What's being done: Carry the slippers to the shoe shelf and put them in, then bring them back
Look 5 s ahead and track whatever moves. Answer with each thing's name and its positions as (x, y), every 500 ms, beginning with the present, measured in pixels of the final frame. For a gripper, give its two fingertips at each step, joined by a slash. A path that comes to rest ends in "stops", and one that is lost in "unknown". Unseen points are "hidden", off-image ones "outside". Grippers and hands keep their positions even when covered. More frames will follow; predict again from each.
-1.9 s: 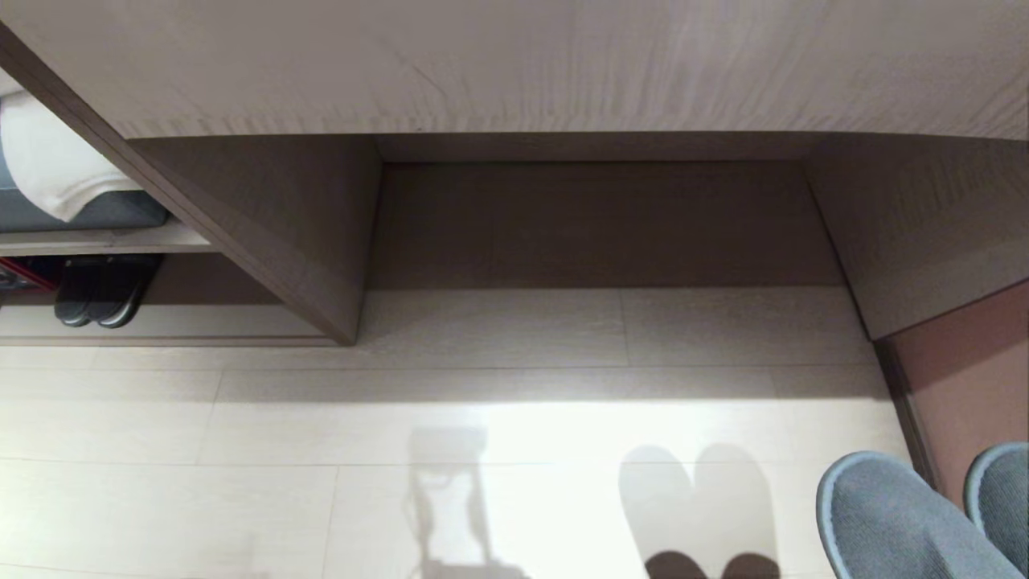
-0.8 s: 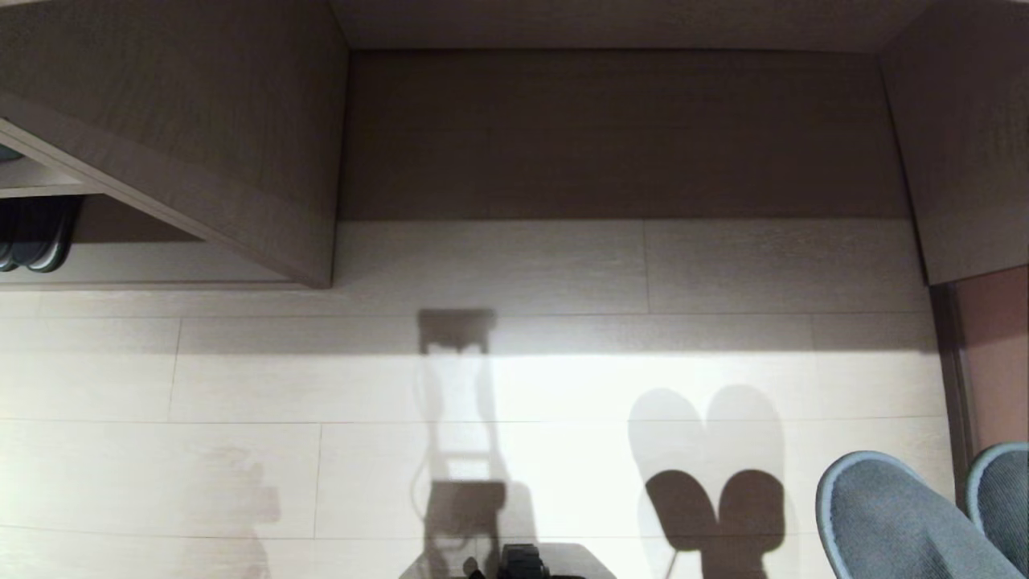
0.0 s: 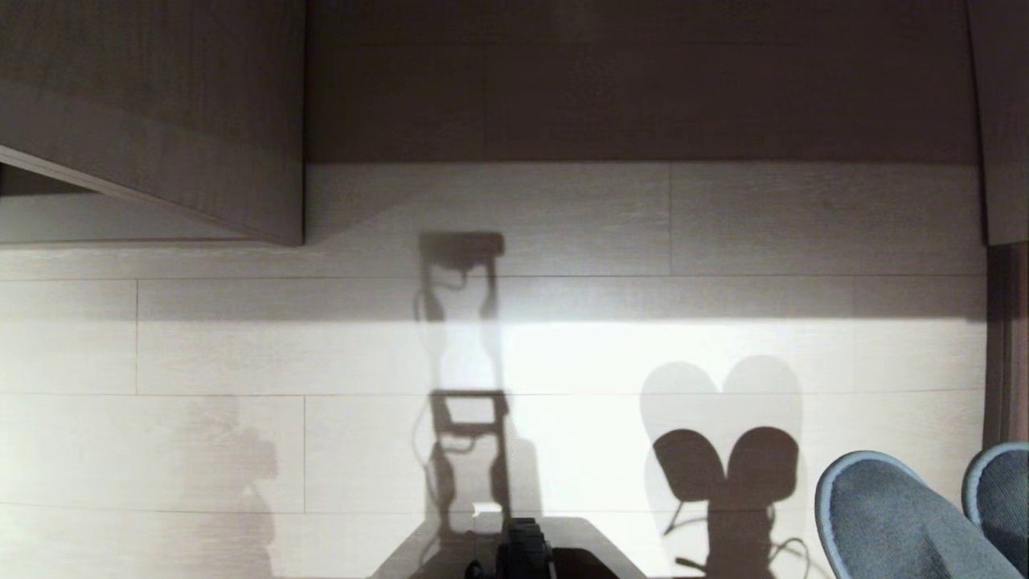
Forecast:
dark grey slipper: (904, 531) (915, 525) (926, 520) (933, 505) (896, 358) (846, 255) (784, 240) (764, 236) (744, 232) stops
dark grey slipper: (1002, 499) (1006, 486) (1010, 473) (1013, 452) (992, 318) (951, 229) (886, 232) (861, 238) (836, 244) (826, 246) (826, 246)
robot's right gripper: outside outside outside outside outside (891, 200)/(893, 200) (835, 231)/(837, 231) (805, 229)/(807, 229) (775, 241)/(822, 238) (760, 284)/(829, 277) (805, 288)/(870, 272)

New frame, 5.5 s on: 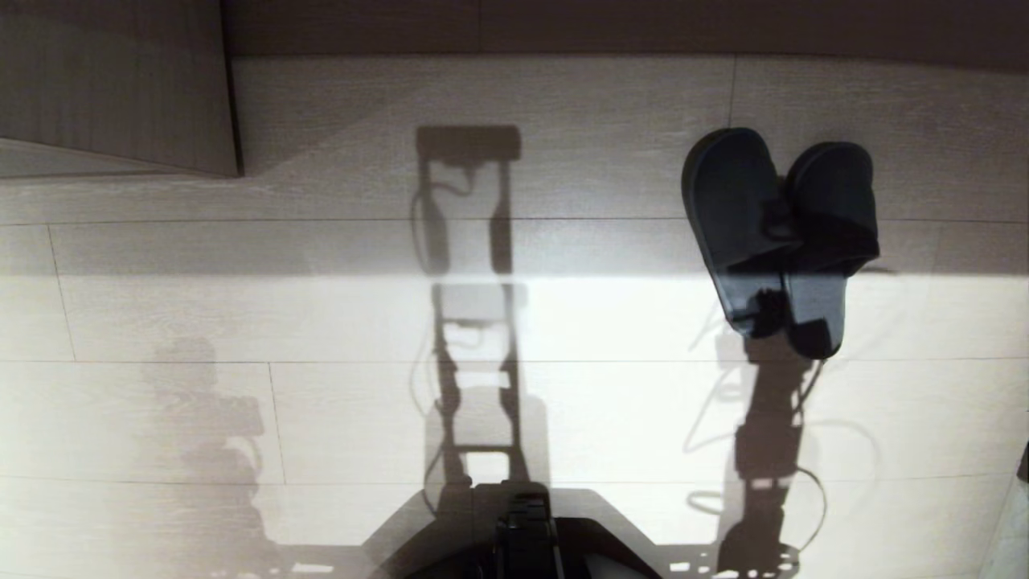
dark grey slipper: (736, 230) (736, 230) (736, 230) (716, 252) (694, 278) (678, 302) (664, 326) (654, 349) (646, 371) (640, 394) (636, 418)
dark grey slipper: (826, 246) (826, 246) (826, 246) (797, 267) (766, 291) (743, 314) (724, 337) (708, 359) (697, 382) (689, 403) (683, 426)

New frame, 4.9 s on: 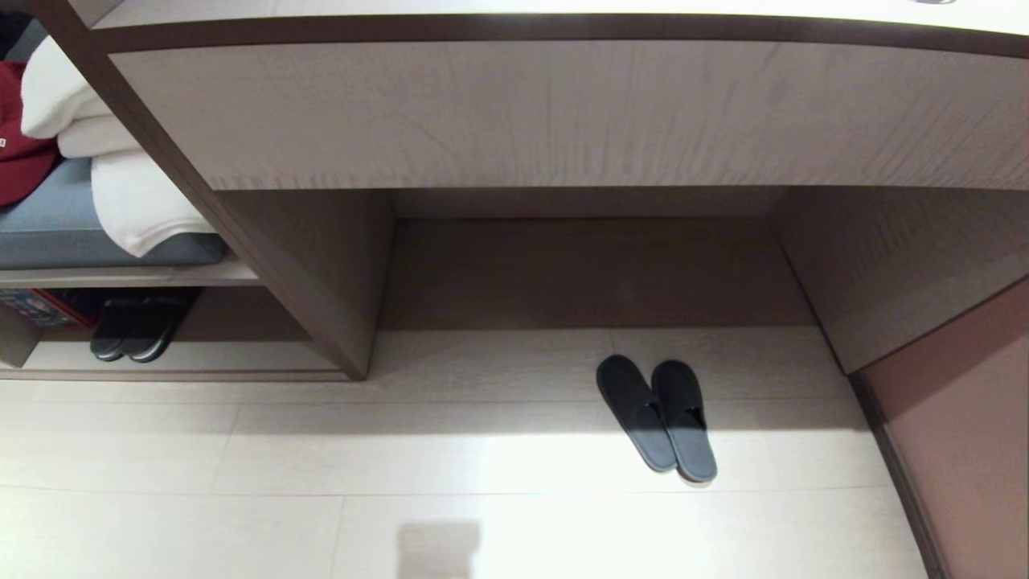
dark grey slipper: (637, 412) (632, 436) (630, 460) (628, 484) (627, 507) (635, 519) (659, 518) (696, 516) (733, 514) (768, 513) (792, 509)
dark grey slipper: (685, 420) (679, 442) (675, 466) (673, 491) (671, 513) (678, 523) (703, 523) (741, 521) (778, 519) (813, 517) (835, 514)

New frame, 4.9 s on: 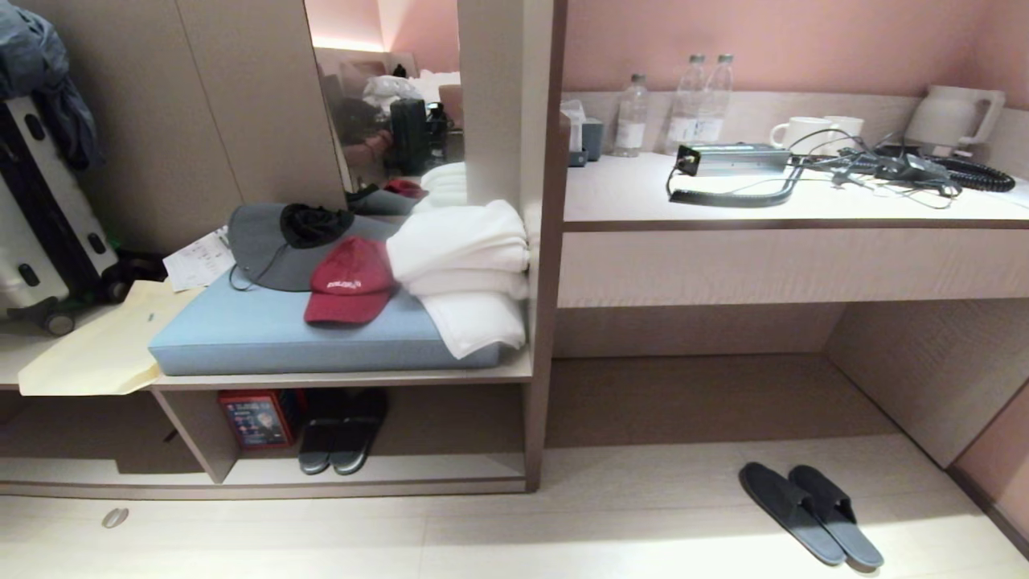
dark grey slipper: (793, 511) (780, 489) (760, 457) (743, 429) (730, 406) (718, 385) (706, 367) stops
dark grey slipper: (836, 516) (821, 494) (800, 462) (782, 434) (765, 409) (751, 389) (736, 370) stops

